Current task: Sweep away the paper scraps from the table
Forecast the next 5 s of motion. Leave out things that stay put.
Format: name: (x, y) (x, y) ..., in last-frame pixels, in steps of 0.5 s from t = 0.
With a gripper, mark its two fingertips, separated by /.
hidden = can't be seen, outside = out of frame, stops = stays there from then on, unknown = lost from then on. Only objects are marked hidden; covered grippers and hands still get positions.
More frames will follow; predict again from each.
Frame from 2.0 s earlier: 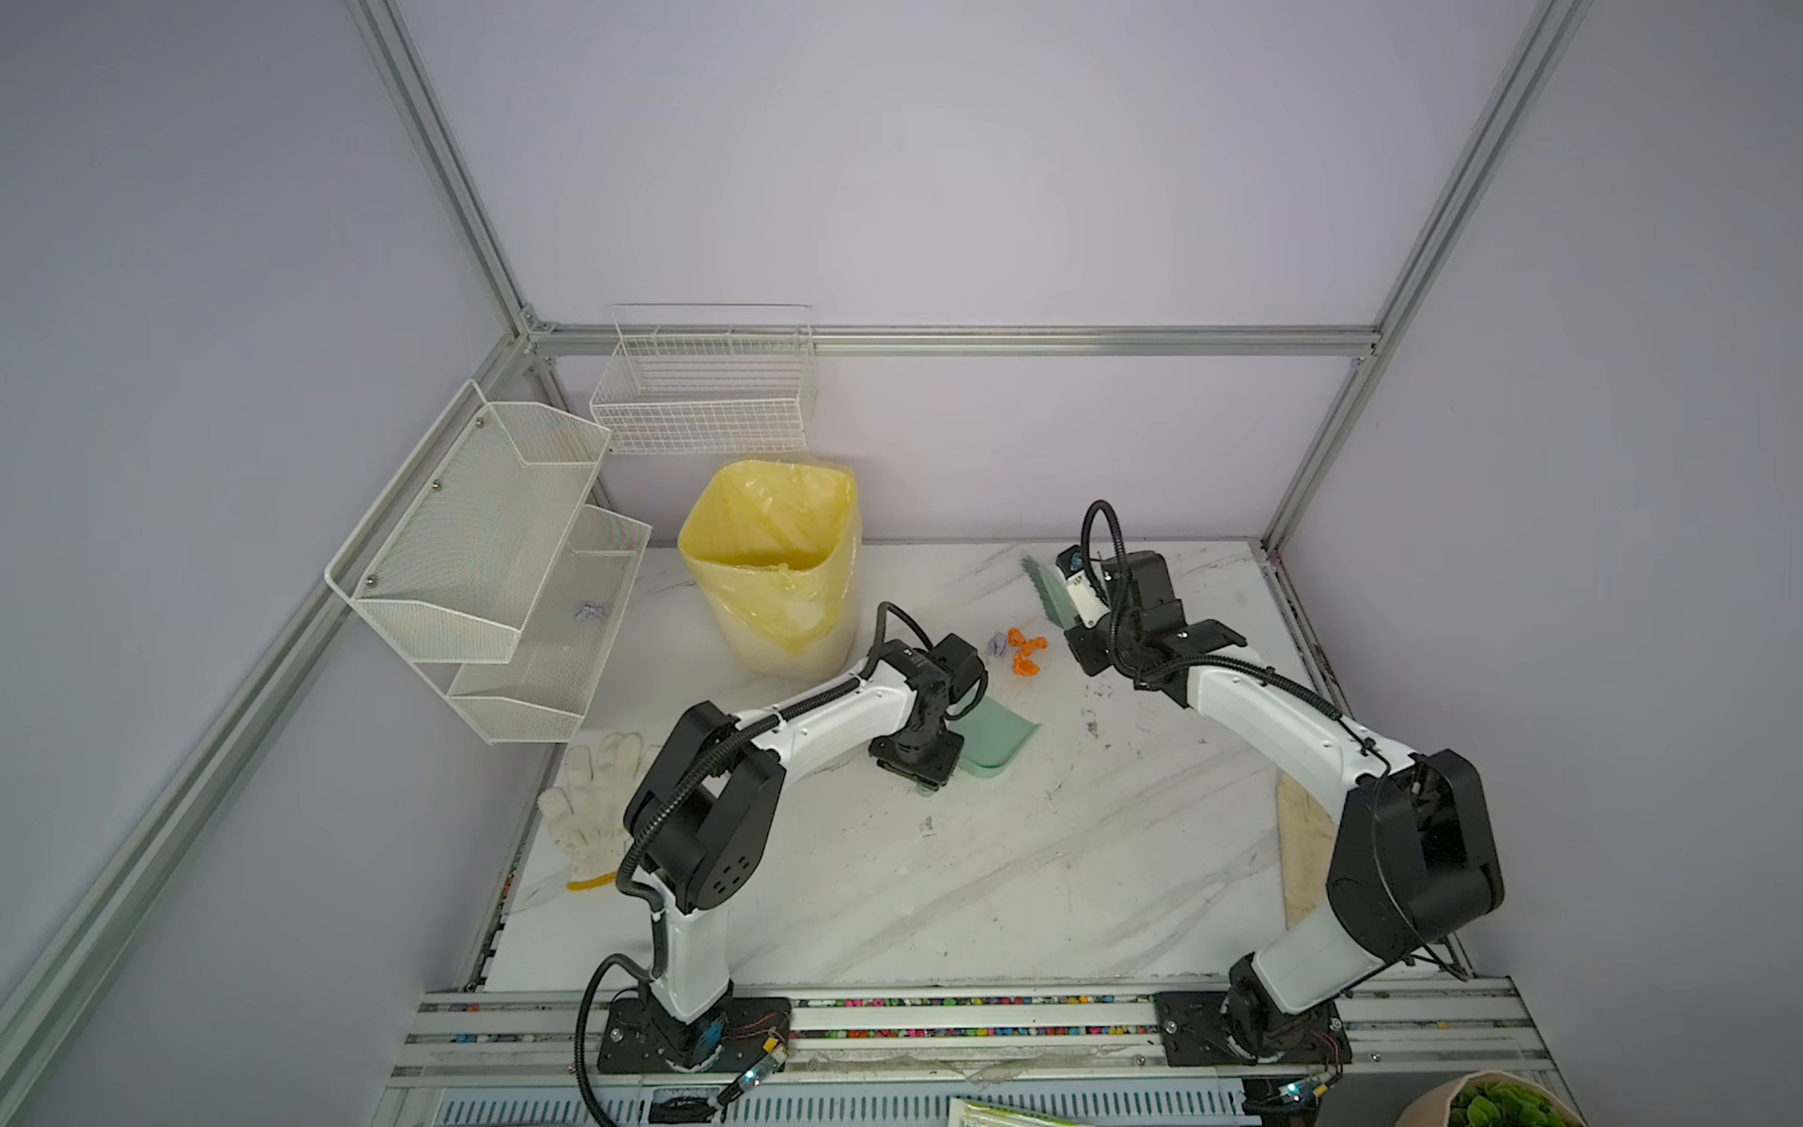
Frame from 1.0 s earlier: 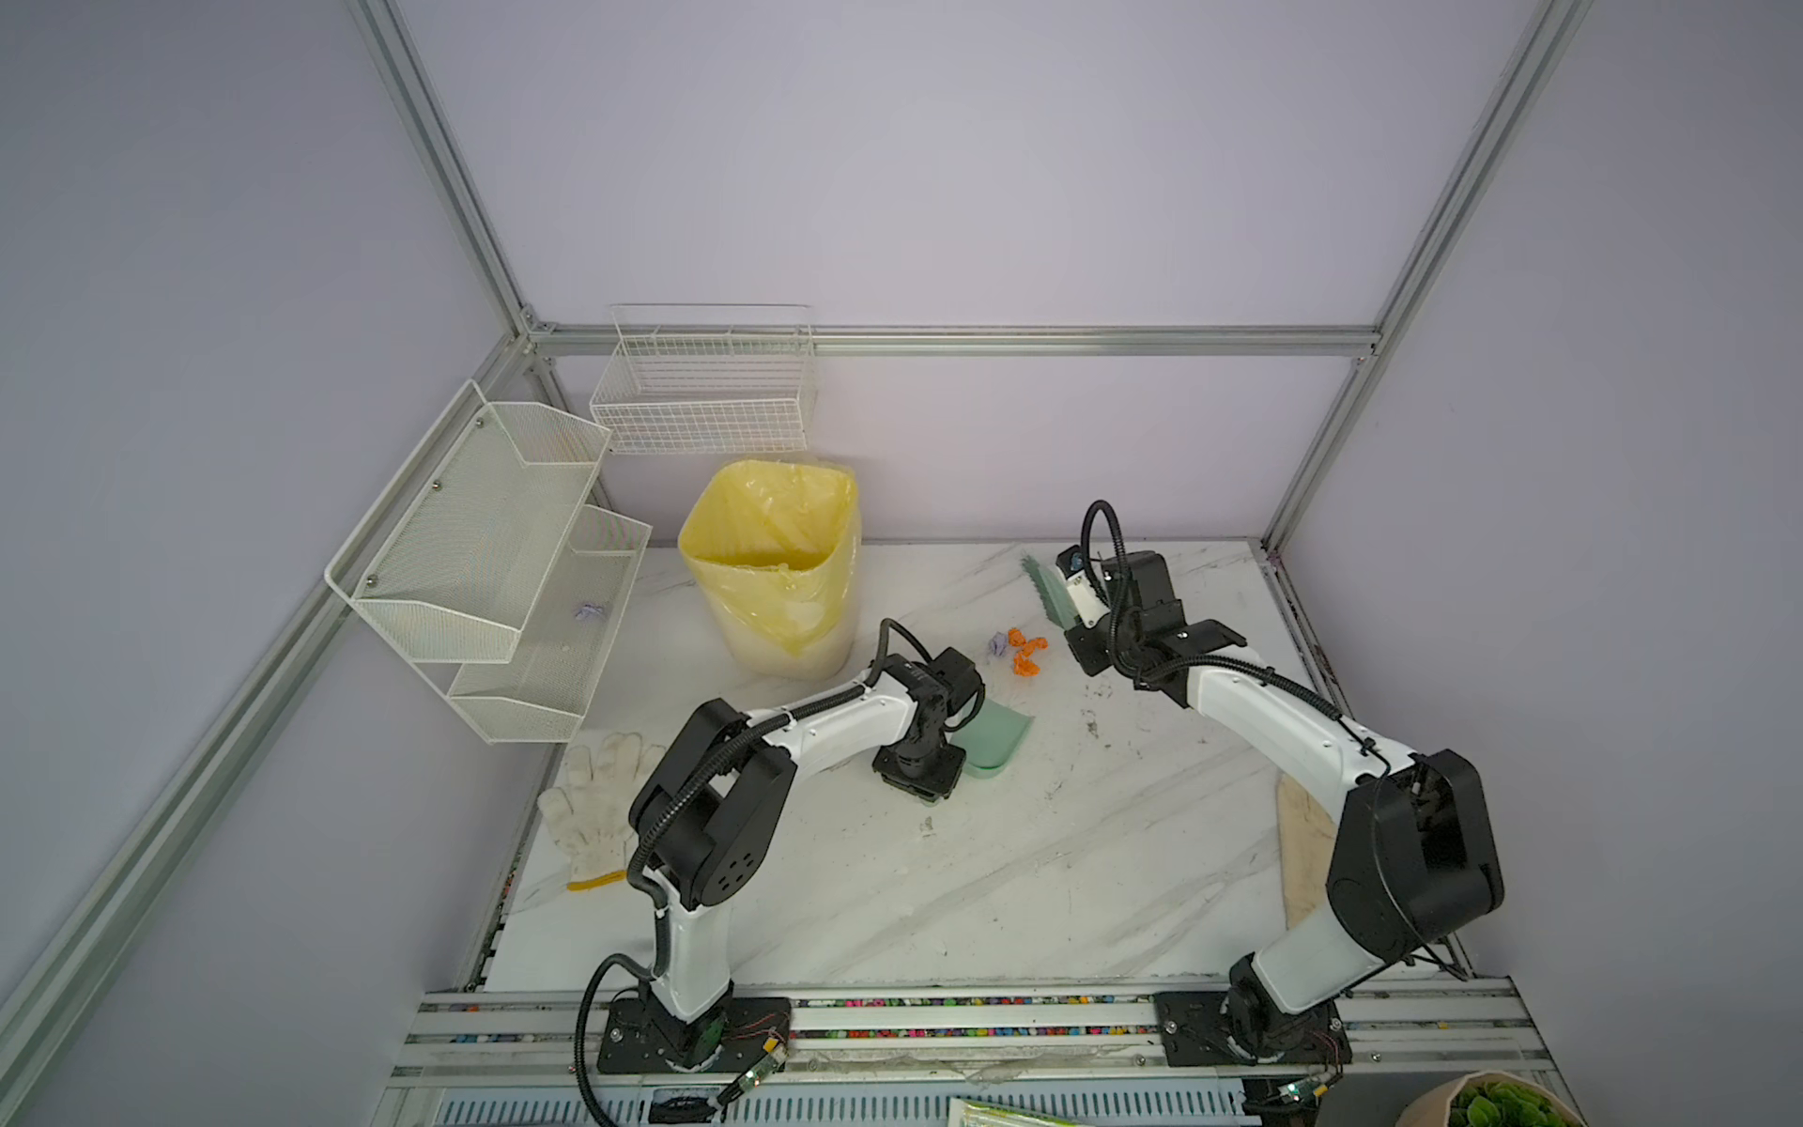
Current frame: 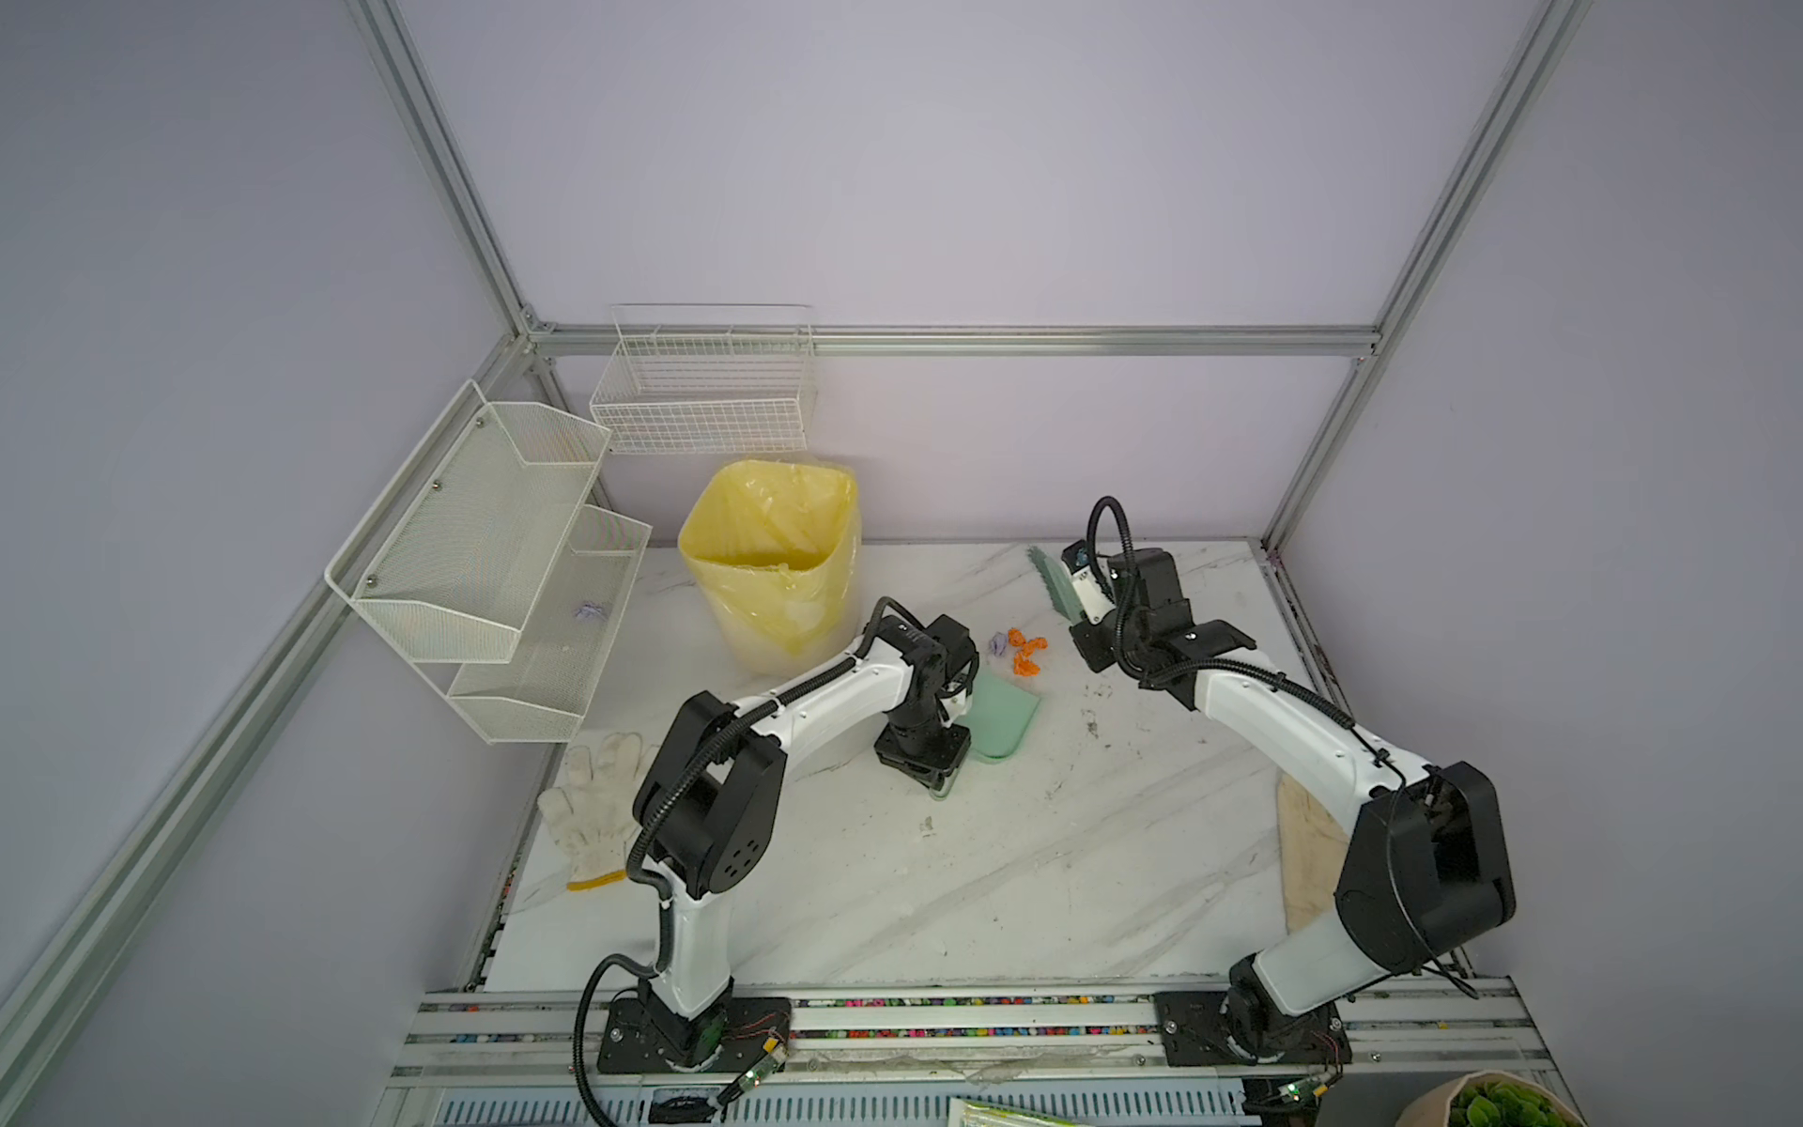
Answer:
green dustpan: (995, 716) (986, 716) (989, 716) (993, 709) (995, 700) (994, 693) (985, 691) (973, 691) (960, 693) stops
green hand brush: (1059, 592) (1059, 592) (1056, 598) (1050, 605) (1036, 618) (1016, 636) (1000, 623) (996, 615) (995, 608) (988, 611) (978, 622)
orange paper scrap: (1017, 640) (1017, 640) (1017, 640) (1017, 640) (1008, 641) (995, 642) hidden hidden (983, 634) (984, 638) (979, 653)
orange paper scrap: (1034, 645) (1034, 645) (1034, 645) (1034, 645) (1022, 650) (1002, 659) (986, 694) (975, 703) (965, 704) stops
orange paper scrap: (1025, 668) (1025, 668) (1025, 668) (1025, 668) (1017, 668) (1002, 670) (989, 703) (976, 711) (963, 712) stops
left gripper: (955, 744)/(966, 755) (947, 747)/(958, 758) (950, 742)/(961, 753) (956, 733)/(967, 744) (958, 723)/(969, 734) (957, 716)/(969, 727) (948, 716)/(960, 727) (936, 716)/(948, 727) (924, 716)/(935, 727) stops
right gripper: (1071, 631)/(1082, 623) (1073, 631)/(1085, 623) (1068, 635)/(1080, 626) (1058, 638)/(1069, 630) (1047, 652)/(1058, 643) (1036, 670)/(1048, 661) (1030, 656)/(1041, 648) (1022, 650)/(1033, 641) (1014, 644)/(1026, 636) (1005, 646)/(1017, 638) (996, 653)/(1008, 645)

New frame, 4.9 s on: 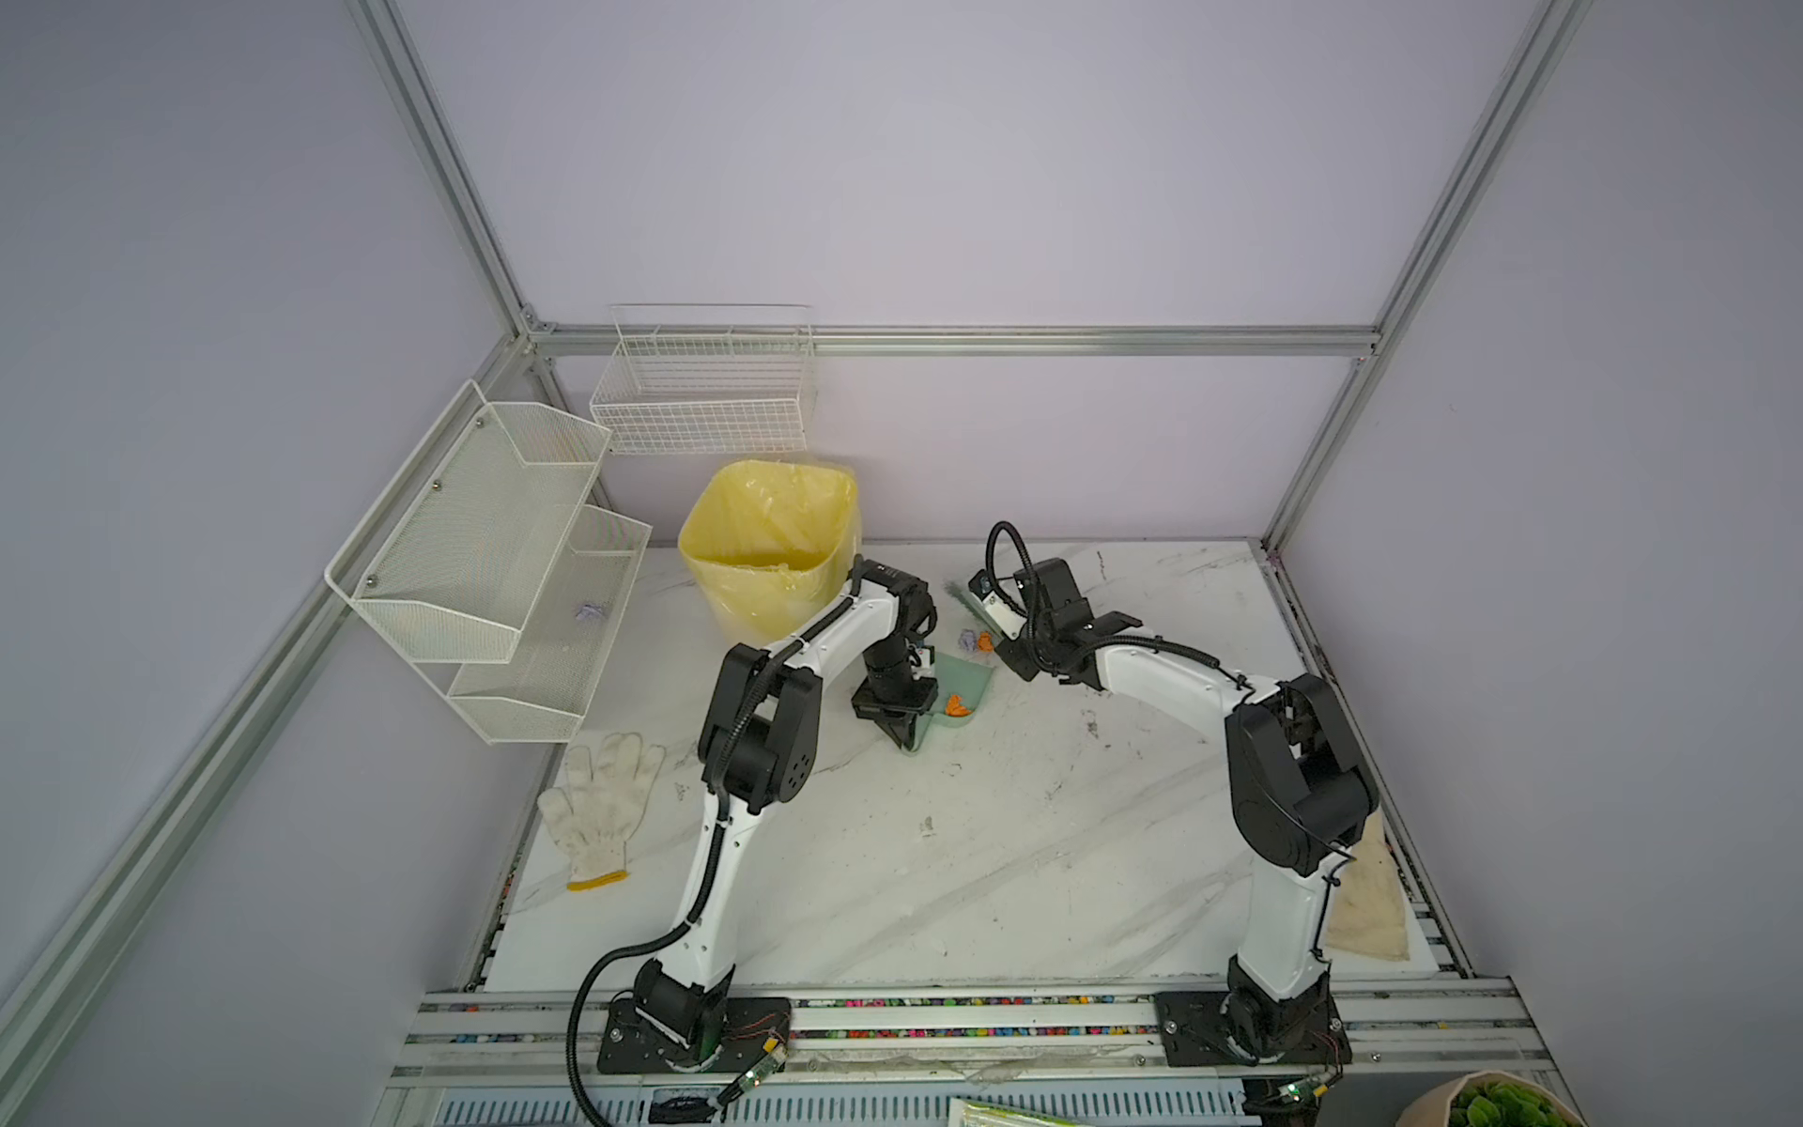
green dustpan: (952, 690) (952, 683) (954, 654) (958, 611) (966, 555) (857, 486) (762, 438) (738, 467) (765, 472) (861, 475) (978, 539)
green hand brush: (980, 617) (968, 642) (1006, 622) (1037, 611) (1045, 625) (1045, 629) (1045, 631) (1044, 629) (1040, 620) (1041, 619) (1070, 605)
purple paper scrap: (969, 640) hidden hidden (942, 628) (944, 572) hidden hidden hidden hidden hidden hidden
orange paper scrap: (986, 642) (949, 695) (947, 675) (951, 635) (955, 580) hidden hidden hidden hidden hidden hidden
orange paper scrap: (955, 702) (955, 699) (958, 672) (962, 632) (966, 578) (874, 517) (800, 468) hidden hidden hidden hidden
orange paper scrap: (955, 710) (957, 705) (959, 679) (964, 641) (972, 589) (873, 529) (794, 482) hidden hidden hidden hidden
left gripper: (918, 713)/(930, 724) (918, 710)/(930, 722) (918, 687)/(931, 696) (920, 651)/(934, 660) (924, 603)/(938, 611) (829, 542)/(844, 549) (741, 500)/(757, 506) (697, 527)/(709, 536) (719, 527)/(730, 539) (816, 535)/(828, 547) (948, 589)/(961, 600)
right gripper: (997, 651)/(1009, 642) (992, 663)/(1004, 655) (1028, 643)/(1038, 635) (1059, 635)/(1067, 626) (1071, 651)/(1079, 642) (1069, 654)/(1077, 646) (1068, 656)/(1076, 648) (1067, 655)/(1076, 646) (1065, 648)/(1073, 640) (1067, 647)/(1075, 639) (1093, 640)/(1102, 631)

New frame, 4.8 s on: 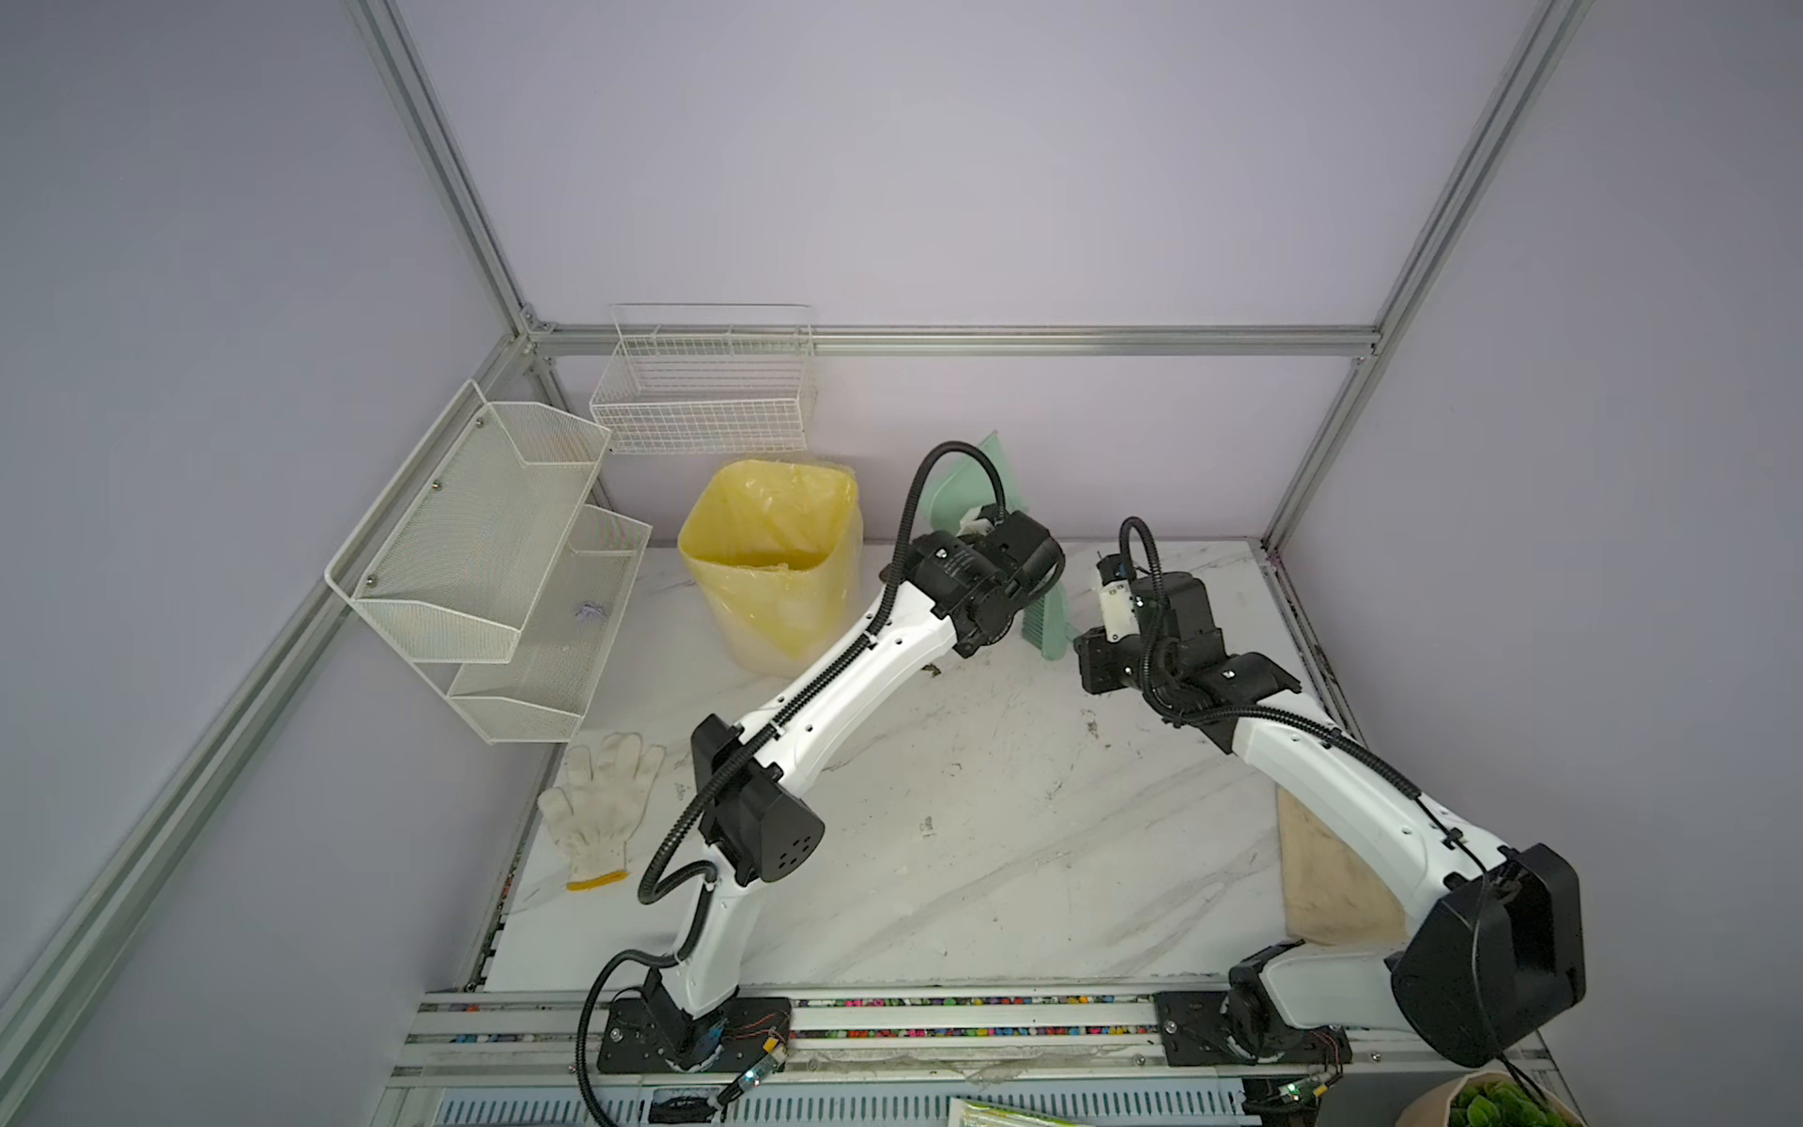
green dustpan: (969, 496) (992, 603) (1004, 628) (1013, 624) (978, 654) stops
green hand brush: (1045, 617) (1107, 586) (1087, 613) (1041, 627) (1007, 641) stops
left gripper: (933, 552)/(944, 563) (972, 645)/(986, 654) (977, 668)/(991, 676) (978, 663)/(992, 672) (943, 684)/(965, 695) (875, 693)/(912, 707) (801, 699)/(852, 713) (713, 711)/(779, 715) (675, 707)/(766, 702) (657, 698)/(744, 683) (668, 699)/(751, 687)
right gripper: (1073, 645)/(1082, 637) (1121, 631)/(1132, 623) (1106, 651)/(1118, 643) (1063, 656)/(1072, 648) (1029, 669)/(1038, 658) (1032, 662)/(1048, 647) (1064, 634)/(1087, 621) (1120, 614)/(1147, 608) (1172, 628)/(1219, 641) (1190, 647)/(1252, 648) (1193, 649)/(1258, 653)

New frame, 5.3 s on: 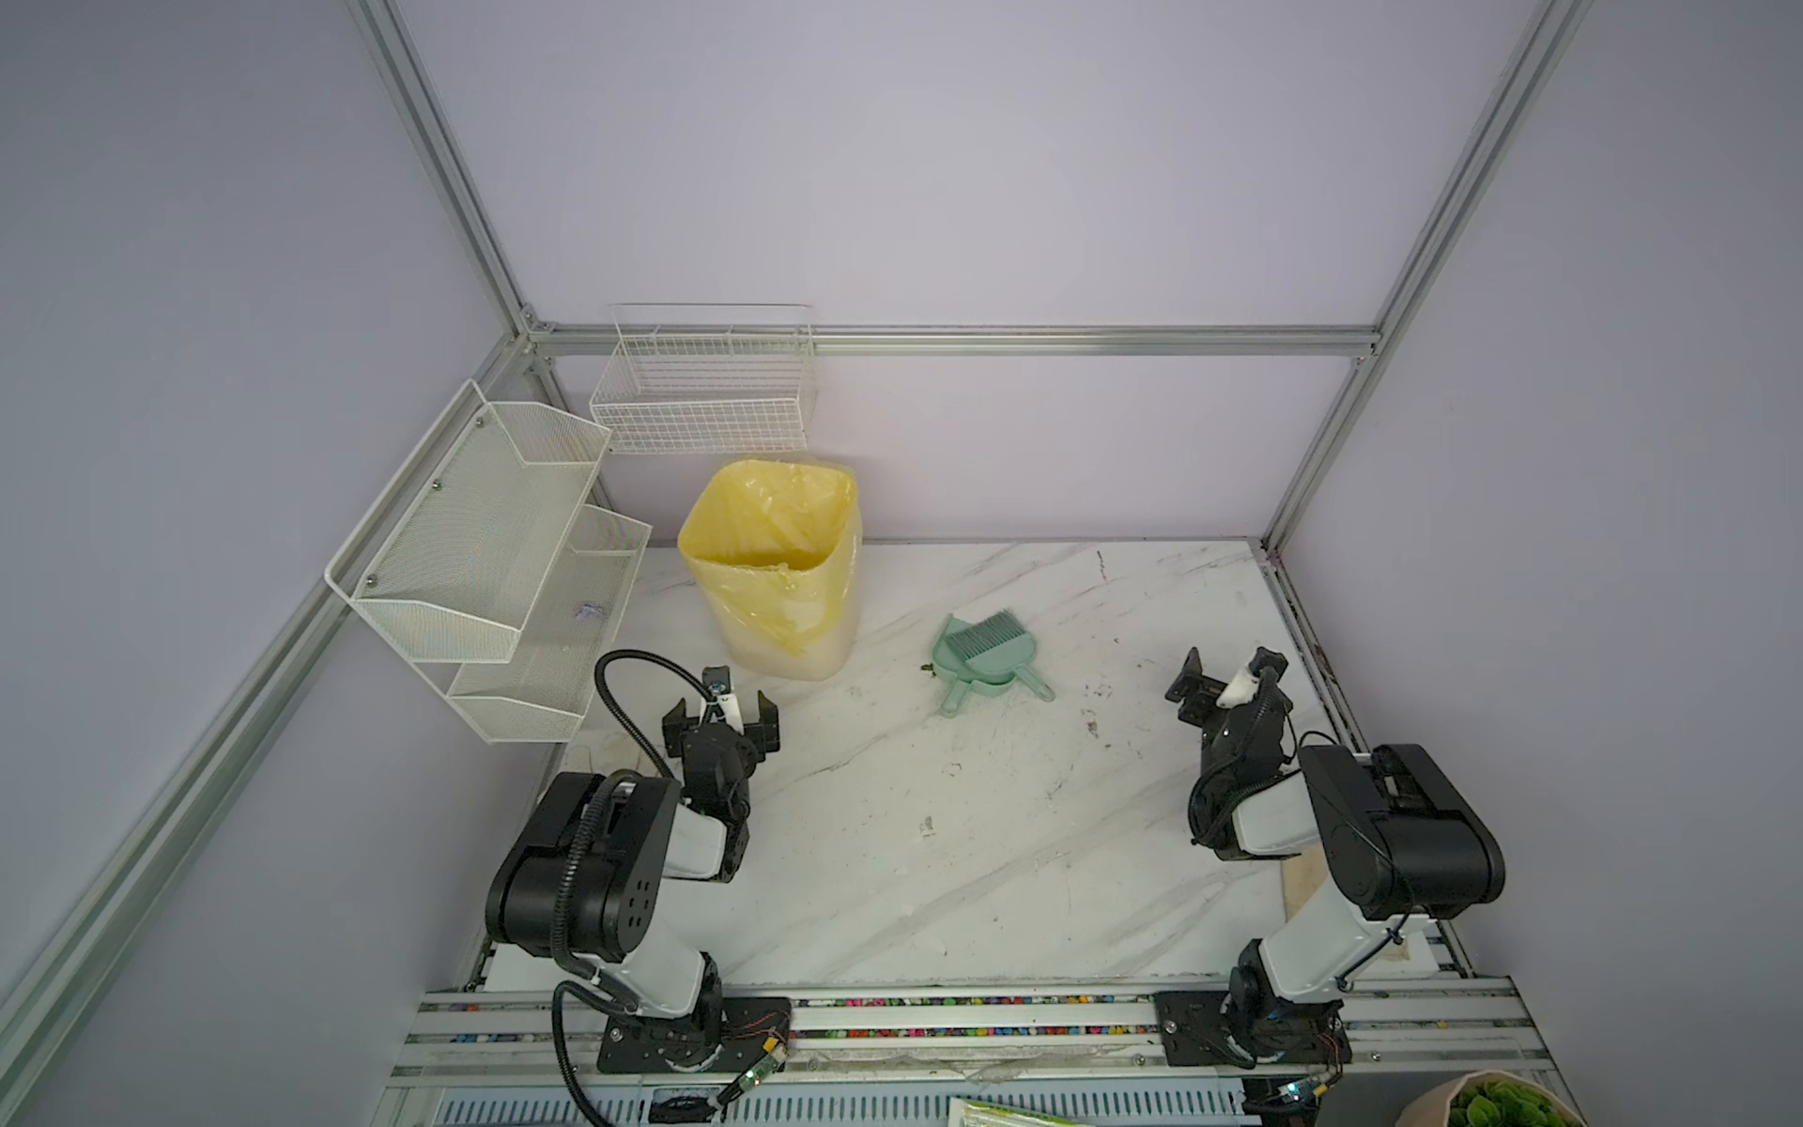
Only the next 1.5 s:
right gripper: (1194, 648)/(1259, 656) (1161, 628)/(1225, 631) stops

